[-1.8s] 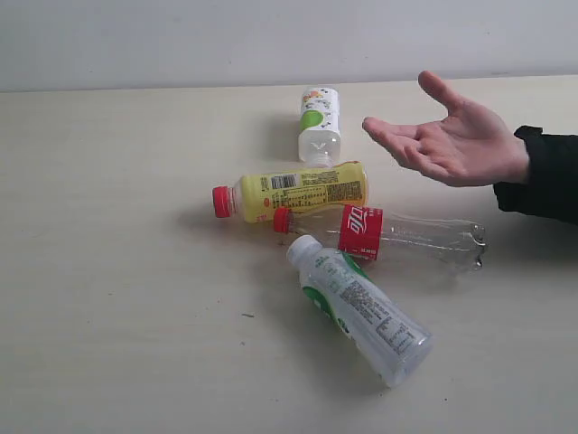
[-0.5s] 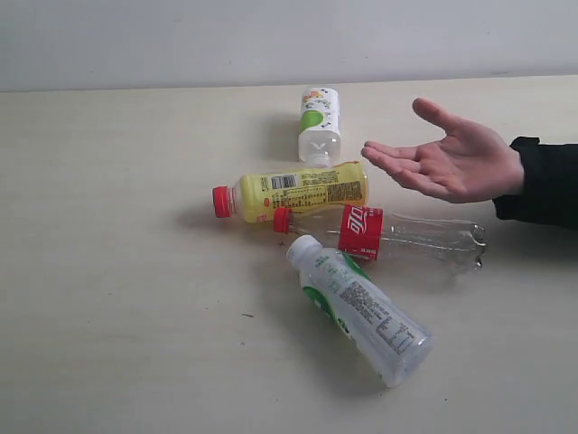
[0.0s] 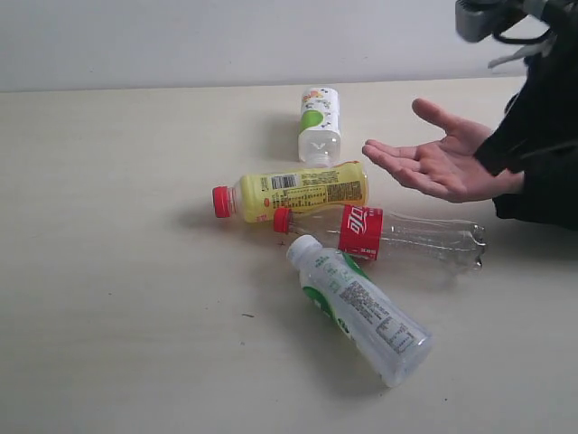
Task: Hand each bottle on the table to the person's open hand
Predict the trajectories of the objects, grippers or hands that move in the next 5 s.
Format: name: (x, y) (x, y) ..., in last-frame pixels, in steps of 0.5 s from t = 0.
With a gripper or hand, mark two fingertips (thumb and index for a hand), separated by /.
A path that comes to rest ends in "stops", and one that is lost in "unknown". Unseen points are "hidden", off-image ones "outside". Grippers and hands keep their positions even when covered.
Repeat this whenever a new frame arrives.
white bottle with green label: (360, 309) (360, 309) (360, 309) (360, 310) (359, 310) (357, 312) (354, 315) (352, 321) (355, 309) (377, 258) (439, 171)
robot's right gripper: (511, 157)/(525, 147) (387, 248)/(425, 229) (348, 295)/(389, 258) (360, 322)/(402, 263) (336, 335)/(380, 279) (317, 341)/(362, 288) (316, 348)/(361, 297) (322, 343)/(357, 304) (318, 337)/(358, 299) (318, 289)/(363, 249) (398, 191)/(449, 170)

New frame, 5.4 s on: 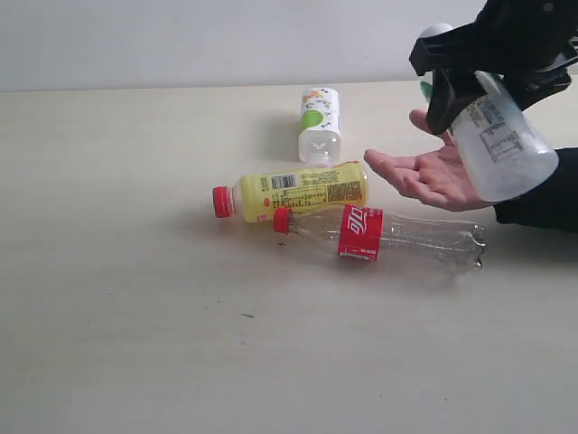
white bottle with green label: (487, 118) (457, 149) (453, 157) (451, 158) (447, 158) (446, 158) (444, 155) (440, 153) (439, 152) (500, 92) hidden
person's hand: (413, 115)/(367, 154) (422, 113)/(373, 143) (426, 113)/(376, 140) (433, 114)/(376, 136) (443, 116)/(375, 133) (443, 117)/(373, 136) (440, 118)/(373, 135) (435, 109)/(375, 133) (427, 96)/(379, 131) (484, 37)/(442, 61) outside
robot's right gripper: (433, 126)/(491, 120) (412, 152)/(462, 144) (411, 162)/(461, 154) (412, 161)/(462, 153) (406, 162)/(467, 152) (406, 162)/(468, 152) (417, 143)/(480, 130) (439, 93)/(490, 84) (492, 137)/(493, 137) (558, 215)/(558, 214) (572, 209)/(572, 209)

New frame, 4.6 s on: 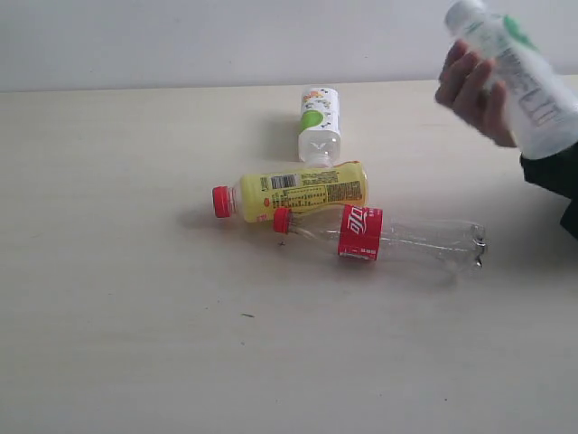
person's hand: (499, 23)/(458, 43) outside outside outside outside outside (514, 34)/(462, 62) (445, 79)/(371, 131) (437, 89)/(367, 139) (437, 88)/(368, 137) (439, 84)/(370, 130)
robot's right gripper: (570, 209)/(570, 208) (572, 208)/(573, 208) (575, 205)/(575, 205) (575, 204)/(576, 204) (574, 205)/(574, 205) (573, 207)/(573, 206) (572, 207)/(573, 207) (576, 201)/(576, 201) (495, 73)/(495, 73) (370, 252)/(370, 251) (386, 267)/(387, 264)

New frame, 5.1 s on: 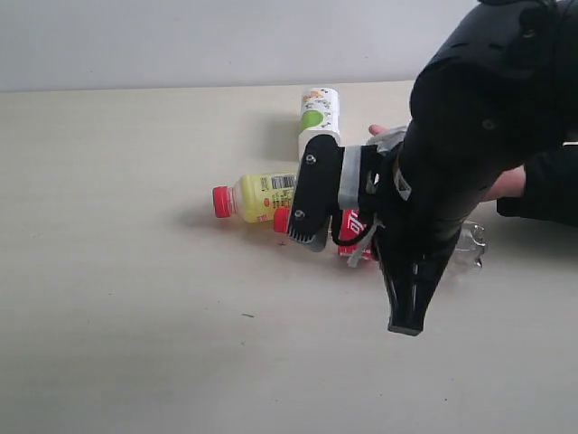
clear cola bottle with red label: (382, 236) (382, 236) (382, 236) (382, 236) (382, 236) (382, 236) (383, 235) (390, 238) (399, 251) (438, 194) (459, 147)
person's hand: (439, 83)/(370, 129) (440, 82)/(371, 130) (440, 81)/(371, 132) (439, 84)/(371, 134) (437, 86)/(371, 137) (436, 88)/(371, 139) (435, 88)/(371, 141) (435, 90)/(371, 142) (433, 97)/(370, 145) (430, 105)/(370, 147) (434, 105)/(373, 143)
robot's right gripper: (390, 267)/(391, 254) (344, 273)/(352, 215) (349, 274)/(355, 200) (356, 276)/(361, 204) (359, 275)/(363, 203) (359, 269)/(363, 198) (362, 261)/(364, 201) (370, 255)/(372, 210) (361, 258)/(371, 212) (385, 236)/(426, 194) (452, 87)/(511, 62)

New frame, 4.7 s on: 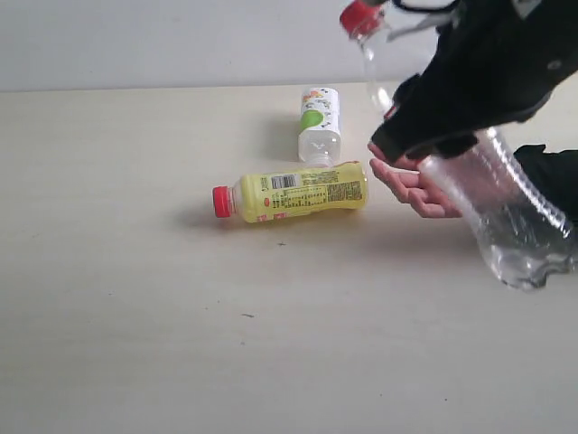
clear cola bottle with red label: (461, 151) (458, 145) (455, 139) (452, 139) (449, 142) (447, 147) (446, 149) (462, 136) (484, 118) hidden hidden
person's hand: (429, 107)/(370, 146) (437, 105)/(375, 140) (445, 103)/(379, 133) (447, 100)/(385, 125) (446, 97)/(389, 118) (444, 93)/(387, 122) (443, 92)/(385, 124) (461, 73)/(402, 113) (485, 48)/(424, 98) outside outside
robot's right gripper: (403, 150)/(455, 112) (455, 113)/(509, 95) (411, 121)/(456, 107) (407, 133)/(450, 119) (407, 133)/(449, 119) (398, 134)/(456, 116) (396, 129)/(453, 111) (418, 72)/(465, 59) outside outside outside

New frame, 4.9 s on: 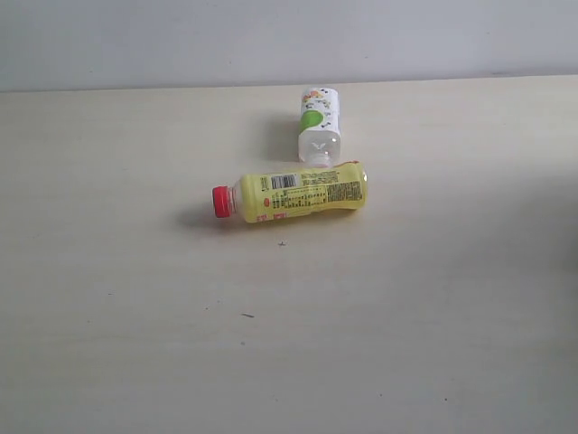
person's hand: outside outside outside outside outside outside outside (481, 52)/(407, 114) (448, 87)/(381, 148) (437, 110)/(373, 166) (430, 108)/(372, 165)
robot's right gripper: outside outside outside outside outside outside outside outside (423, 153)/(424, 153) (343, 213)/(343, 213) (295, 188)/(295, 176)

